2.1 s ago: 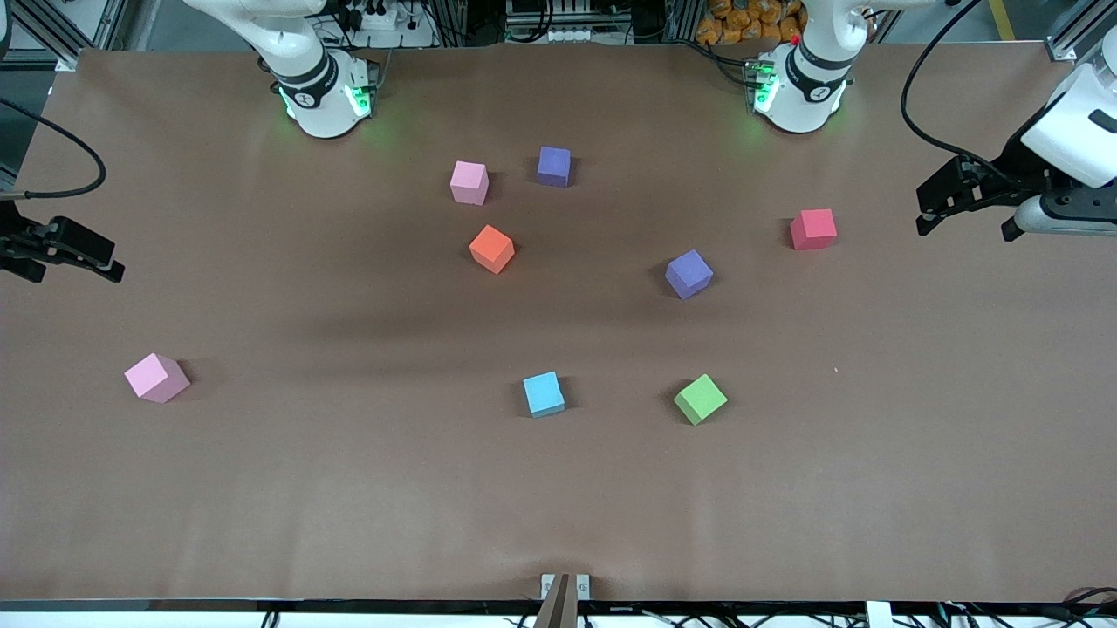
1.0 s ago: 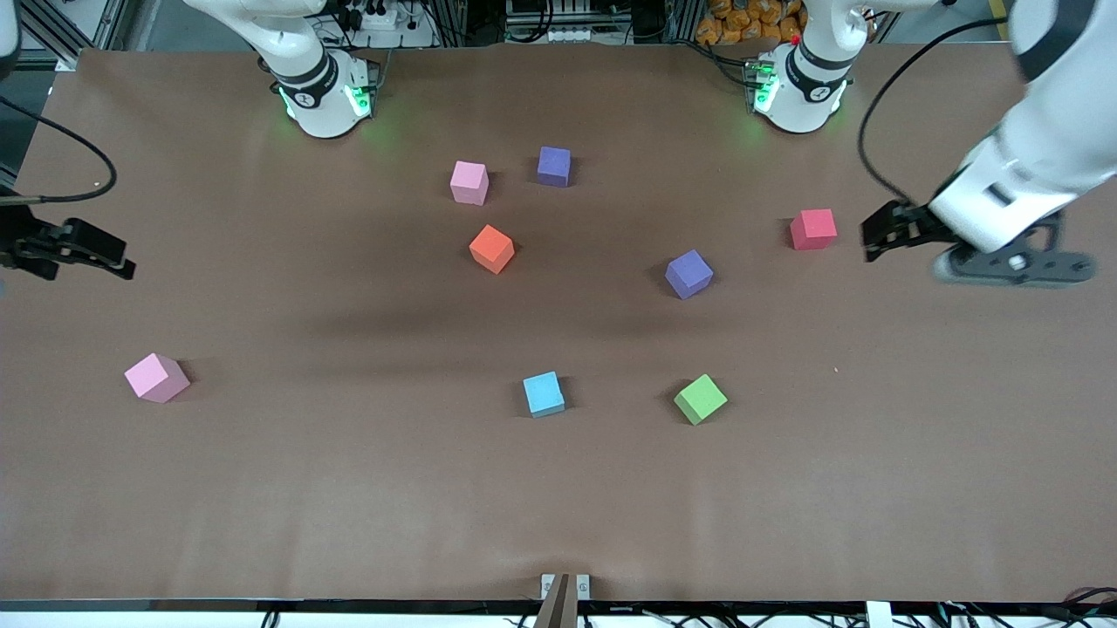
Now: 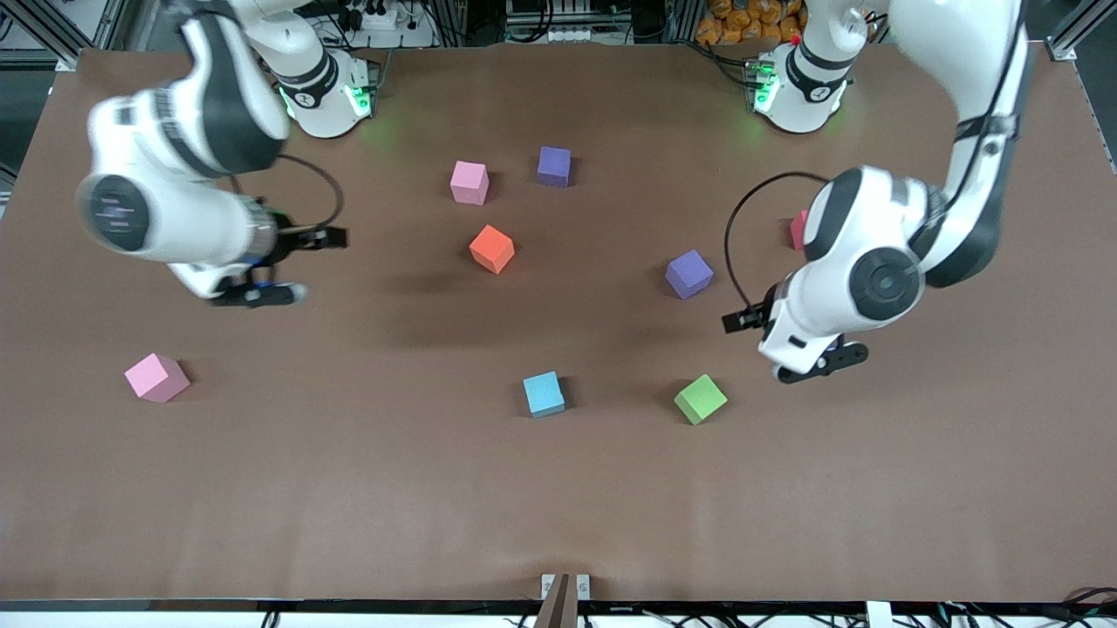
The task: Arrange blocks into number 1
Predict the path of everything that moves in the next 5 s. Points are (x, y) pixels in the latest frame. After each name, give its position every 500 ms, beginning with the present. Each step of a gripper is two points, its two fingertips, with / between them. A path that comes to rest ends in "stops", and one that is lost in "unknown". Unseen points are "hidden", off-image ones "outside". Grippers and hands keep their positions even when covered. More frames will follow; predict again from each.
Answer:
pink cube: (468, 181) (468, 181) (468, 181) (468, 181) (468, 181) (468, 181) (468, 182) (474, 189) (501, 200) (527, 208) hidden
robot's left gripper: (733, 325)/(784, 309) (729, 366)/(772, 341) (717, 403)/(750, 368) (688, 415)/(719, 380) (682, 412)/(714, 379) (686, 411)/(718, 379) (691, 410)/(714, 386) stops
robot's right gripper: (294, 241)/(346, 239) (364, 225)/(412, 218) (411, 203)/(456, 203) (437, 185)/(480, 183) (441, 182)/(483, 181) (447, 186)/(486, 186) (456, 187)/(484, 189) (461, 190)/(486, 193) (485, 197)/(511, 199) (520, 210)/(546, 211) (535, 198)/(560, 198)

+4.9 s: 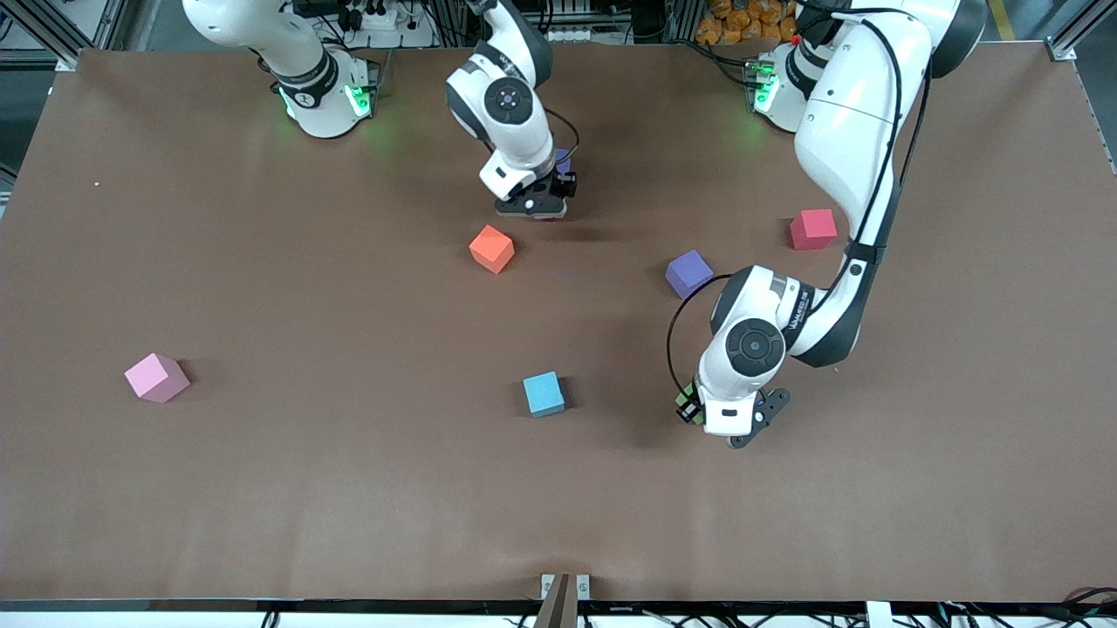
green cube: (700, 401) (700, 401) (700, 401) hidden hidden hidden (557, 248) (554, 235) (553, 225) (552, 214) (552, 211)
robot's left gripper: (690, 410)/(709, 391) (690, 410)/(709, 391) (690, 410)/(709, 391) (670, 404)/(690, 386) (588, 344)/(612, 330) (546, 271)/(571, 263) (546, 254)/(571, 250) (539, 235)/(564, 232) (538, 224)/(562, 222) (538, 215)/(562, 214) (531, 213)/(567, 211)
robot's right gripper: (534, 200)/(559, 200) (541, 191)/(566, 190) (534, 191)/(575, 190) (512, 218)/(555, 223) (377, 282)/(427, 285) (284, 307)/(336, 311) (278, 304)/(328, 315) (315, 286)/(363, 296) (348, 269)/(394, 279) (381, 263)/(425, 269) (388, 267)/(430, 274)

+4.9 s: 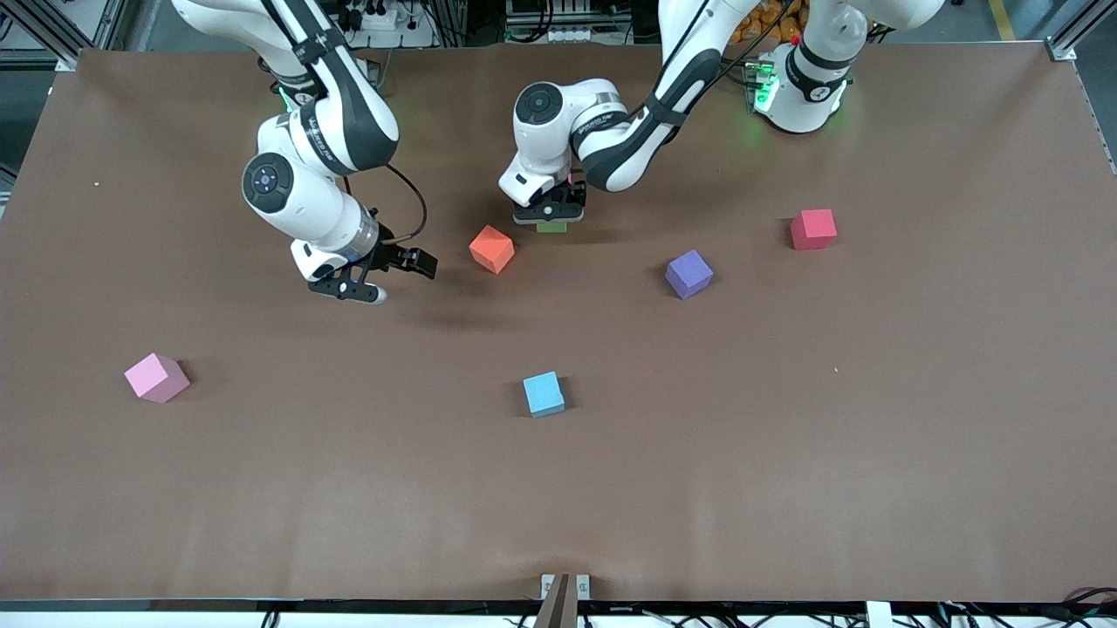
orange cube: (492, 248) (492, 248) (492, 248) (492, 248) (492, 248) (493, 248) (497, 252) (513, 251) (539, 247) (557, 239) (557, 236)
purple cube: (689, 274) (689, 274) (689, 274) (689, 274) (689, 274) (689, 274) (689, 274) (682, 279) (668, 288) (660, 293) (660, 293)
robot's left gripper: (533, 213)/(566, 211) (539, 225)/(583, 220) (608, 272)/(651, 255) (662, 294)/(700, 270) (671, 284)/(708, 260) (676, 291)/(711, 266) (668, 288)/(703, 264) (673, 287)/(695, 271) (645, 299)/(670, 286) stops
robot's right gripper: (388, 267)/(430, 274) (398, 265)/(438, 274) (450, 260)/(489, 270) (456, 255)/(494, 268) (461, 249)/(497, 264) (466, 245)/(503, 259) (478, 247)/(502, 256) (497, 263)/(524, 266) (530, 256)/(558, 255) (543, 241)/(570, 239) (542, 239)/(569, 238)

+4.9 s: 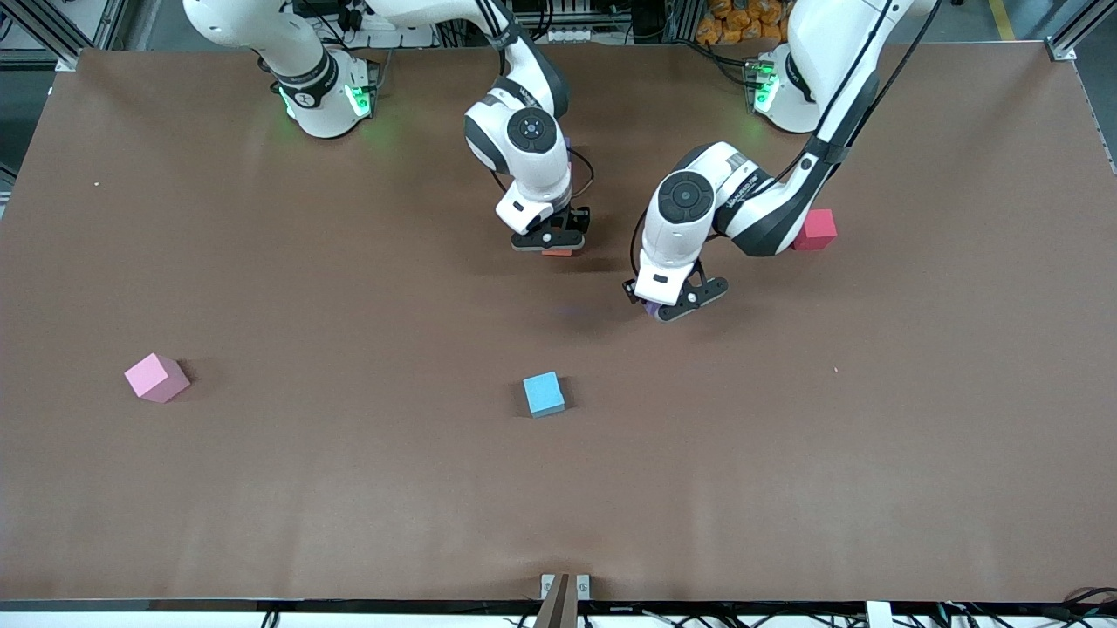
purple cube: (660, 293) (660, 293) (637, 293) hidden hidden hidden (553, 260) stops
robot's left gripper: (642, 300)/(667, 287) (641, 299)/(666, 287) (630, 301)/(656, 289) (561, 289)/(588, 281) (534, 272)/(561, 267) (535, 262)/(561, 258) (526, 255)/(568, 248) (546, 281)/(589, 270) (612, 328)/(659, 305) (720, 357)/(771, 329) (801, 320)/(863, 303)
robot's right gripper: (542, 239)/(569, 238) (535, 237)/(577, 236) (499, 247)/(545, 249) (393, 258)/(446, 263) (262, 280)/(323, 287) (178, 296)/(243, 299) (164, 304)/(232, 298) (162, 311)/(230, 304) (120, 306)/(185, 312) (62, 277)/(128, 286) (47, 261)/(114, 267)

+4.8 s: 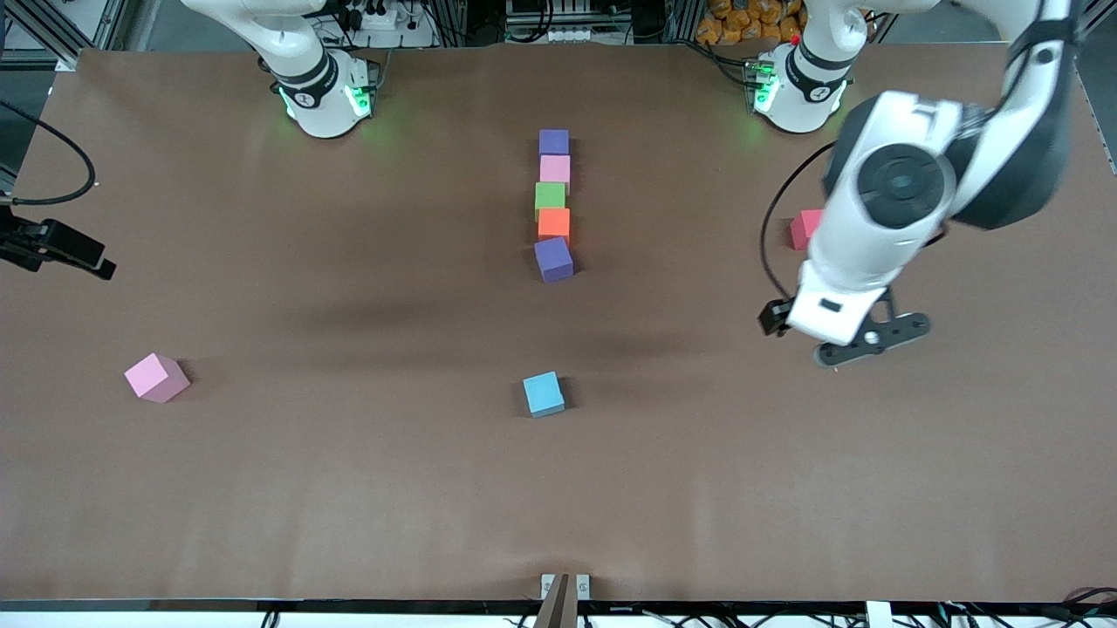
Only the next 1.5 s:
robot's left gripper: (777, 333)/(836, 312) (849, 288)/(918, 279) (916, 232)/(991, 233) (930, 197)/(1008, 199)
robot's right gripper: (43, 265)/(110, 273) (42, 252)/(111, 255) (24, 247)/(96, 249) (23, 249)/(96, 252)

